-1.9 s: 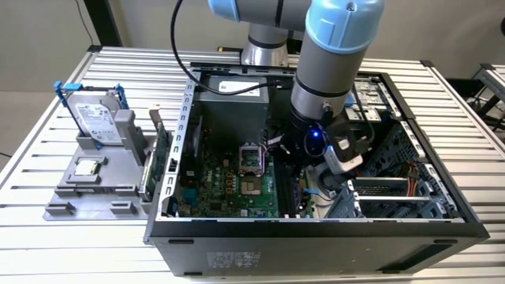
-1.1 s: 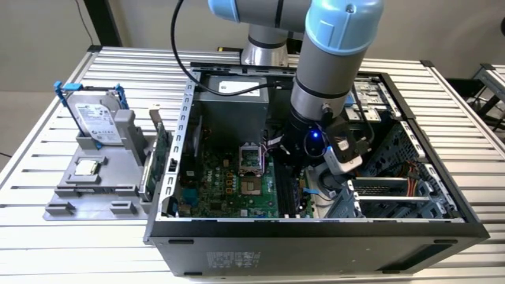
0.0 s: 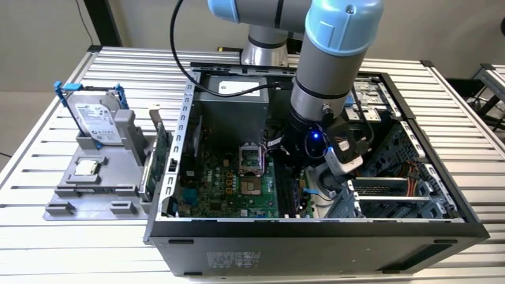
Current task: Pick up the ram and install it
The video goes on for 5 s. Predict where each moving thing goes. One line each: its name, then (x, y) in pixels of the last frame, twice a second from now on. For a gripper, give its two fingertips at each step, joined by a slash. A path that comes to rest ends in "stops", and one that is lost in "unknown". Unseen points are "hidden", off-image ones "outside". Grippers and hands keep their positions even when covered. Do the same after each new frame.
gripper: (294, 175)/(294, 175) (294, 175)/(294, 175) (294, 175)/(294, 175) (294, 175)/(294, 175) (293, 176)/(293, 176) (315, 172)/(273, 172) (316, 170)/(274, 170) (319, 164)/(275, 163) (321, 159)/(276, 159) (297, 163)/(297, 163) (297, 163)/(297, 163)

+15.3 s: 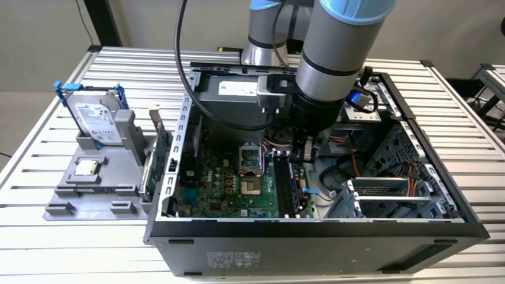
gripper: (295, 160)/(295, 160) (295, 160)/(295, 160) (295, 161)/(295, 161) (296, 163)/(296, 163) (295, 165)/(295, 165) (295, 165)/(295, 165) (295, 168)/(295, 168) (295, 171)/(295, 171) (295, 174)/(295, 174) stops

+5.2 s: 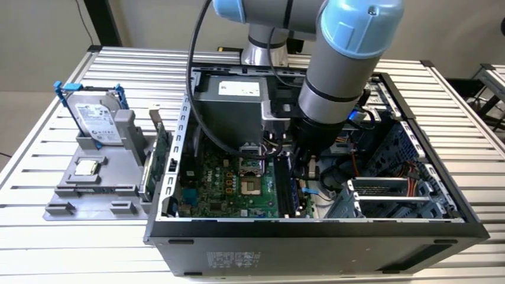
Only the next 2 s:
gripper: (296, 175)/(296, 175) (298, 168)/(298, 168) (301, 161)/(301, 161) (303, 155)/(303, 155) (302, 155)/(302, 155)

